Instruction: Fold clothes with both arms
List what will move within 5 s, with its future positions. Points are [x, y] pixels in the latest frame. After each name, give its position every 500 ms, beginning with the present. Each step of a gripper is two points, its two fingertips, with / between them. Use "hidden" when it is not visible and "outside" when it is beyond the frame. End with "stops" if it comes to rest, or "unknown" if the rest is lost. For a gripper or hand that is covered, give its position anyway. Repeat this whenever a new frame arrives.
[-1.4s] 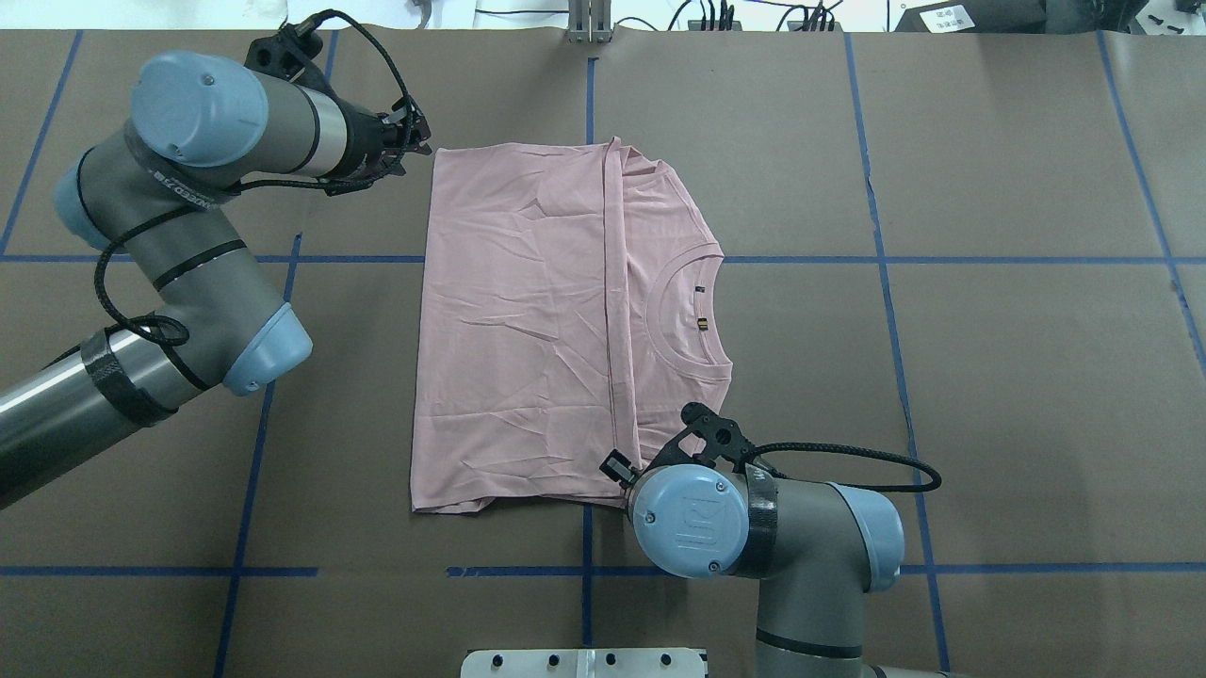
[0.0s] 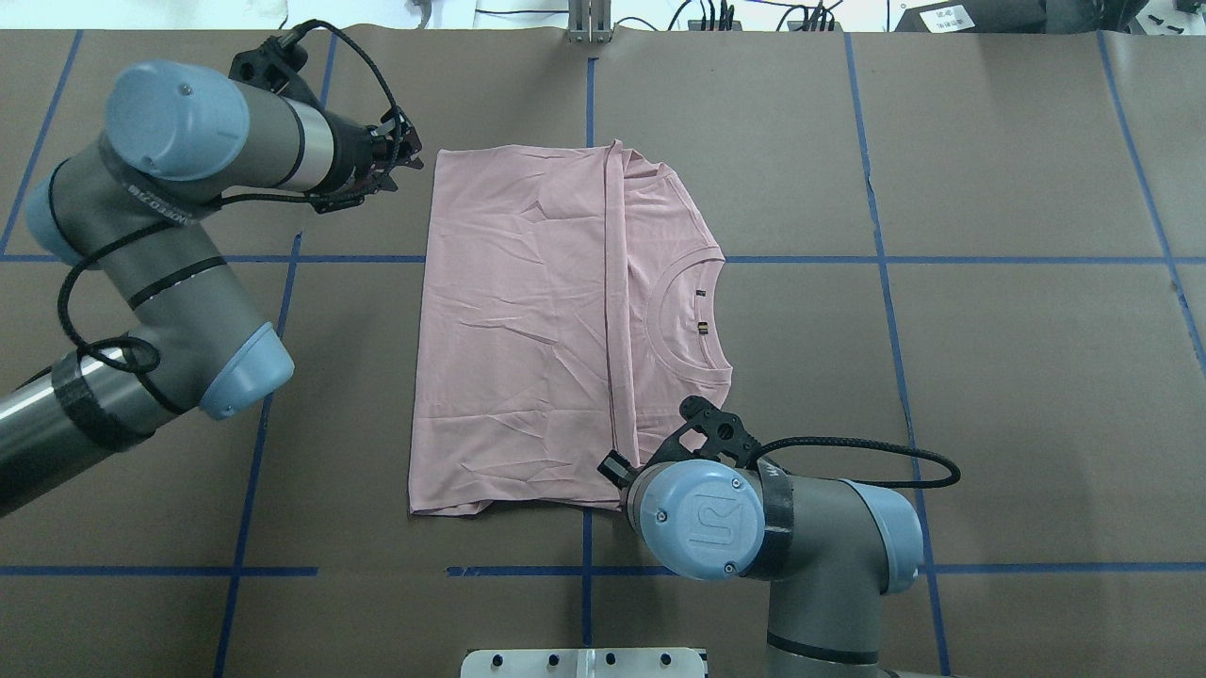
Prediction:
pink t-shirt: [562, 330] [562, 330] [562, 330] [562, 330] [562, 330] [562, 330] [580, 372] [582, 349] [581, 325] [580, 301] [580, 291]
robot's left gripper: [395, 186]/[418, 165] [410, 358]/[436, 333] [424, 486]/[455, 457] [409, 520]/[447, 486] [418, 523]/[442, 501] [434, 511]/[435, 510] [434, 509]/[434, 508] [446, 367]/[447, 366] [450, 264]/[451, 264] [443, 215]/[444, 215] [425, 201]/[440, 192]
robot's right gripper: [641, 493]/[643, 495] [648, 492]/[649, 493] [647, 492]/[649, 493] [645, 491]/[647, 493] [645, 491]/[647, 492] [647, 490]/[648, 491] [680, 505]/[682, 506] [671, 359]/[673, 361] [646, 230]/[648, 232] [644, 194]/[645, 195] [651, 175]/[665, 188]

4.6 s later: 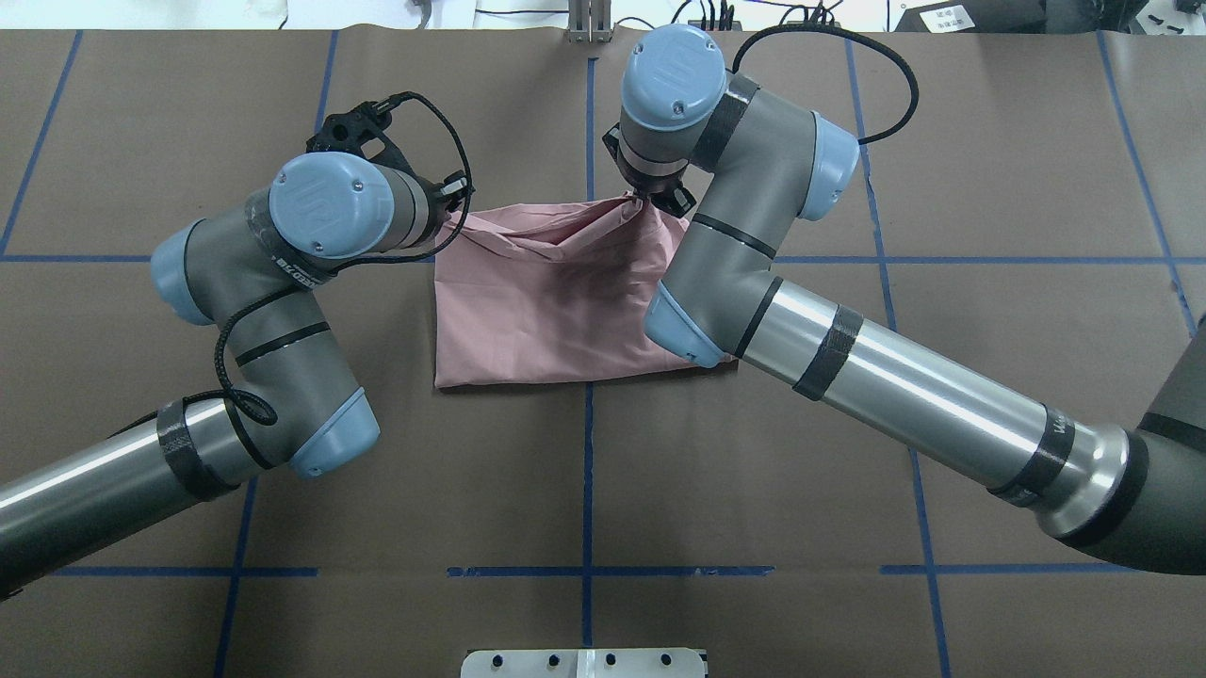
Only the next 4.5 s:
robot's left gripper: [440, 213]/[441, 212] [397, 188]/[435, 166] [318, 141]/[379, 121] [110, 90]/[177, 98] outside outside outside outside outside outside
robot's right gripper: [646, 192]/[647, 194] [655, 156]/[681, 177] [707, 113]/[766, 143] [936, 108]/[1004, 113] [1174, 143]/outside outside outside outside outside outside

